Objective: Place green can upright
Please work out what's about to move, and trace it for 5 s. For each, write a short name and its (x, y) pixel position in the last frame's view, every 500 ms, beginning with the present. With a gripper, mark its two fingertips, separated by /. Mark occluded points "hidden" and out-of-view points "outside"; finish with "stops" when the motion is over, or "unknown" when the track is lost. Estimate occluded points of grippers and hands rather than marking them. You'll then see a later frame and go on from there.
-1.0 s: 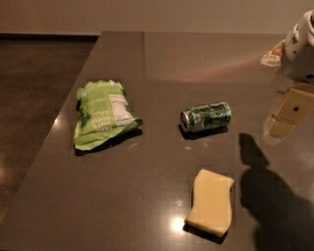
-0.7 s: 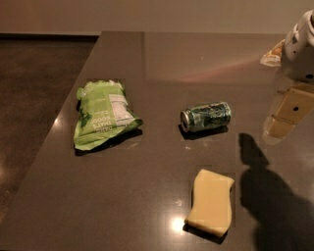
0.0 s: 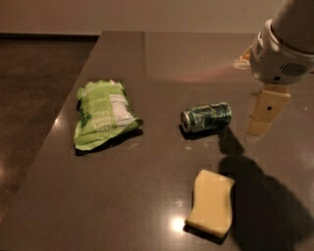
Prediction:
green soda can: (206, 117) (206, 117) (206, 117) (206, 117) (206, 117) (207, 114) (210, 105) (209, 95) (211, 87) stops
robot gripper: (252, 140)/(236, 66) (233, 139)/(211, 77) (220, 141)/(197, 86) (208, 144)/(186, 93) (200, 143)/(182, 100) (196, 131)/(187, 107) (198, 120)/(190, 97) (196, 106)/(191, 84) (196, 90)/(196, 71) (197, 87)/(202, 69) (197, 85)/(206, 69)

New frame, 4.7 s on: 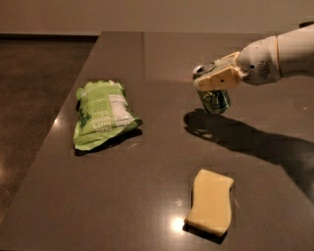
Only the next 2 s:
robot gripper: (197, 85)/(204, 69) (197, 84)/(207, 70) (198, 83)/(210, 70) (199, 83)/(213, 72) (199, 85)/(214, 74)

